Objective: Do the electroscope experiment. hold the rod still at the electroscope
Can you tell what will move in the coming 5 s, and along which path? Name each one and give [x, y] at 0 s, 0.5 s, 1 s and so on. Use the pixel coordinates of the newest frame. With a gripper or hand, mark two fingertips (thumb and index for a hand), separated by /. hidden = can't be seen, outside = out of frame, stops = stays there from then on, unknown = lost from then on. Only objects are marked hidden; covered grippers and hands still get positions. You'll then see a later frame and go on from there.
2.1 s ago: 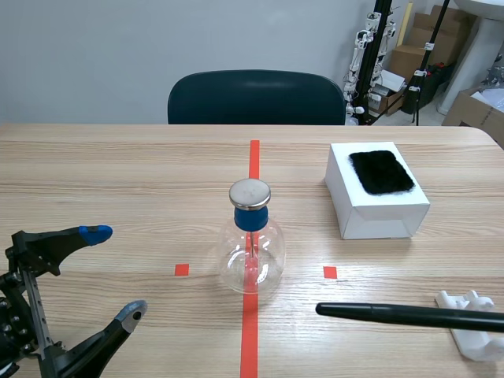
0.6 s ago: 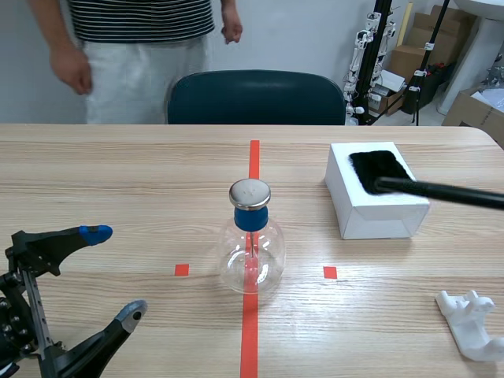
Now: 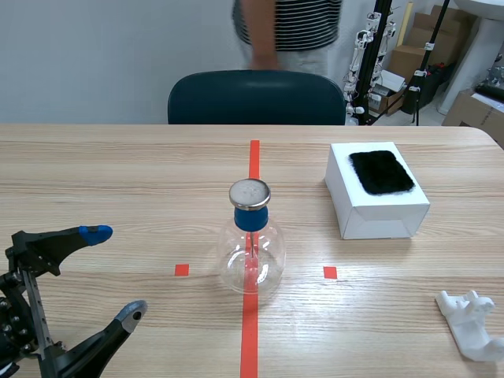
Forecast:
black rod: [493, 93] [490, 43] [440, 85] [391, 128] [366, 137] [356, 141] stops
hand on the left: [279, 80]/[271, 87] [453, 81]/[443, 83] [463, 66]/[454, 69] [474, 50]/[464, 54] [404, 53]/[395, 55] [323, 41]/[319, 49] [266, 76]/[261, 100] [223, 113]/[207, 139] [142, 66]/[126, 72] [103, 77]/[100, 78] [104, 85]/[110, 87]
hand on the right: outside outside outside outside outside outside [401, 65]/[409, 70] [369, 44]/[377, 47] [320, 60]/[328, 61] [252, 68]/[258, 69] outside
robot's right gripper: outside outside outside [486, 107]/[490, 97] [449, 113]/[452, 103] [439, 117]/[441, 107] stops

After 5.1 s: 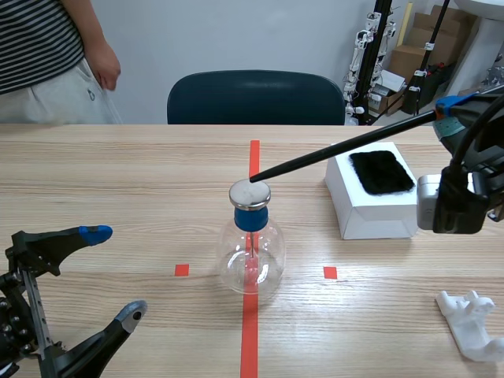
black rod: [356, 142] [356, 142] [356, 142] [379, 114] [388, 148] [386, 229] [386, 265] stops
hand on the left: [104, 87]/[112, 89] [65, 78]/[77, 76] outside outside outside outside outside outside outside outside outside
robot's right gripper: [439, 117]/[441, 107] [439, 117]/[441, 107] [439, 117]/[441, 107] [475, 90]/[480, 79] outside outside outside stops

